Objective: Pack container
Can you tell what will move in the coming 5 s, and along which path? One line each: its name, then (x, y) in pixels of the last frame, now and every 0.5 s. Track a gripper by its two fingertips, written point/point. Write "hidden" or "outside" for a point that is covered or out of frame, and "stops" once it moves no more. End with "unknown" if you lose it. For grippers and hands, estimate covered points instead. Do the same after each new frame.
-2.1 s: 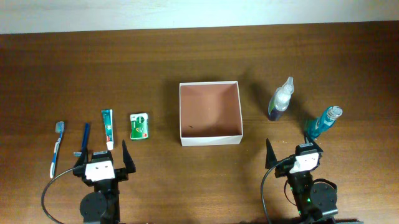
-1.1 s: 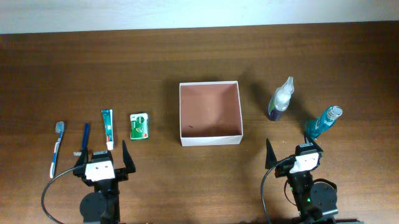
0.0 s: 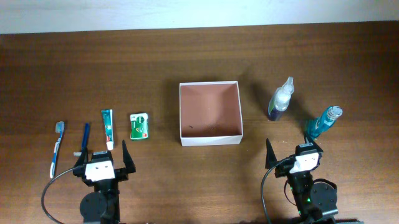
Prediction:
robot's left gripper: (87, 147)/(122, 142) (87, 147)/(122, 142) (97, 145)/(131, 144) (98, 146)/(134, 147) (100, 141)/(135, 142) (99, 138)/(134, 139) (102, 137)/(136, 137) (103, 135)/(137, 135) stops
robot's right gripper: (269, 140)/(301, 134) (269, 140)/(301, 134) (269, 140)/(301, 135) (275, 138)/(309, 133) (272, 129)/(306, 122) (268, 103)/(301, 102) (274, 96)/(304, 100) (268, 93)/(297, 97) (263, 94)/(291, 97) (266, 95)/(288, 96) (270, 95)/(284, 96)

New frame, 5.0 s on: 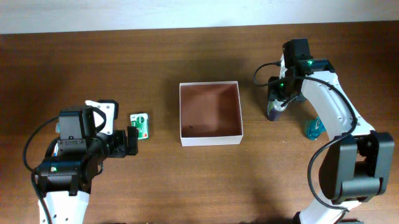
clear pump bottle with dark liquid: (279, 100) (279, 100) (279, 101) (237, 85) (215, 89) (198, 98) stops
robot's right gripper: (270, 95)/(285, 96) (273, 95)/(281, 96) (274, 96)/(282, 97) (245, 78)/(254, 76) (197, 89)/(206, 87) (193, 95)/(202, 94) (183, 98)/(211, 95) (216, 80)/(250, 77) (324, 94)/(357, 110) (316, 112)/(345, 127) (317, 117)/(331, 124)

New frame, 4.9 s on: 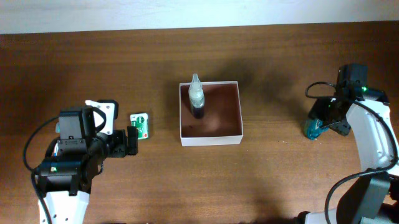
teal mouthwash bottle: (323, 123) (323, 123) (320, 123) (274, 84) (231, 88) (222, 98) (219, 102) stops
robot's right gripper: (314, 116)/(334, 126) (319, 117)/(327, 122) (316, 117)/(324, 121) (271, 84)/(280, 84) (222, 91)/(230, 90) (212, 92)/(220, 91) (208, 92)/(223, 90) (210, 90)/(226, 88) (235, 100)/(235, 100) (232, 115)/(232, 115) (227, 113)/(227, 113)

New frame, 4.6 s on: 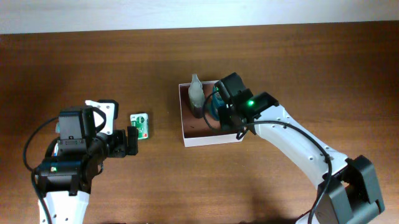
robot's left gripper: (103, 133)/(136, 133) (103, 133)/(136, 133) (104, 133)/(137, 133) (104, 133)/(137, 133) (104, 133)/(137, 133) (104, 133)/(137, 133) (104, 133)/(137, 133) (104, 133)/(137, 133) (103, 127)/(137, 127) (109, 111)/(140, 110) (120, 121)/(147, 118)
robot's right gripper: (231, 116)/(231, 116) (226, 113)/(226, 113) (222, 111)/(222, 111) (223, 115)/(224, 115) (249, 104)/(249, 104) (265, 118)/(265, 118) (249, 128)/(249, 128) (243, 129)/(243, 129) (269, 114)/(277, 115) (282, 135)/(305, 137) (283, 136)/(306, 138)

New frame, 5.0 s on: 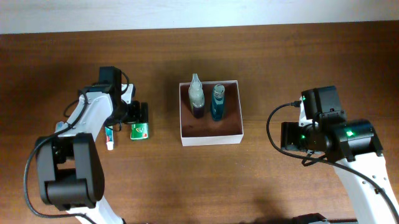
green soap pack: (139, 126) (139, 126) (139, 127) (138, 124) (138, 116) hidden hidden hidden hidden (201, 128) (201, 128)
robot's left gripper: (120, 121)/(147, 118) (128, 121)/(154, 121) (132, 128)/(149, 128) (135, 129)/(146, 129) (142, 104)/(154, 105) (188, 106)/(198, 115) (194, 106)/(201, 116) (196, 111)/(202, 121) (193, 104)/(207, 128) (119, 88)/(155, 100) (83, 110)/(115, 106)

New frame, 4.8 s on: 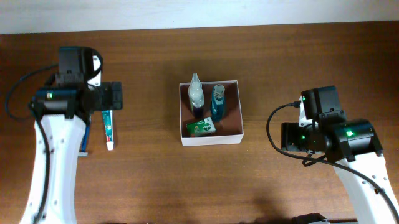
teal toothpaste tube: (108, 129) (110, 129) (111, 129) (117, 127) (140, 117) (170, 111) hidden (219, 128) stops
robot's left gripper: (78, 98)/(115, 96) (92, 121)/(120, 116) (102, 129)/(126, 124) (114, 129)/(115, 129) (127, 117)/(128, 117) (175, 103)/(176, 104) (213, 115)/(214, 117) (211, 111)/(218, 127) (123, 77)/(156, 93) (60, 119)/(92, 112) (80, 140)/(106, 131)
robot's right gripper: (283, 137)/(307, 138) (283, 137)/(307, 138) (283, 137)/(307, 138) (283, 137)/(307, 138) (284, 137)/(308, 138) (303, 135)/(327, 142) stops

